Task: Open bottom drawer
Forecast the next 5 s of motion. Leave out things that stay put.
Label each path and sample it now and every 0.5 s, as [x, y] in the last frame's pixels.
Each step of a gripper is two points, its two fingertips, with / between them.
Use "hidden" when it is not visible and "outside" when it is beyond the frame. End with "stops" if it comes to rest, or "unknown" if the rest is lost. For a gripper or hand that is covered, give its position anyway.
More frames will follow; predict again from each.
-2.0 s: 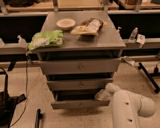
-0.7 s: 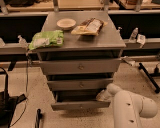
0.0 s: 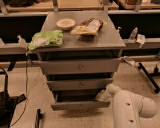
gray drawer with round knob: [81, 98] [81, 100] [81, 102] [81, 102] [81, 102] [81, 102] [81, 102] [81, 103] [81, 104] [81, 105] [81, 105]
robot gripper with yellow fingers: [96, 98]/[96, 100] [96, 95]/[96, 103] [96, 92]/[97, 106] [95, 96]/[97, 106] [95, 99]/[96, 104] [95, 101]/[96, 102] [96, 103]/[96, 104] [95, 104]/[95, 106] [94, 106]/[95, 107] [94, 107]/[95, 109] [94, 108]/[95, 110]

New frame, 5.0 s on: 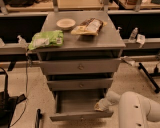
robot gripper with yellow fingers: [94, 108]/[95, 110] [94, 108]/[95, 110] [94, 108]/[95, 110] [94, 108]/[95, 110] [94, 108]/[95, 110] [94, 108]/[95, 110] [94, 106]/[95, 110] [94, 102]/[95, 111] [94, 99]/[96, 112] [94, 99]/[96, 110] [96, 99]/[97, 104]

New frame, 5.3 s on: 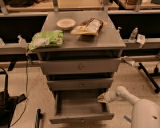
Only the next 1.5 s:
robot gripper with yellow fingers: [97, 98]/[98, 101] [98, 95]/[99, 103] [99, 91]/[101, 106] [99, 89]/[102, 108]

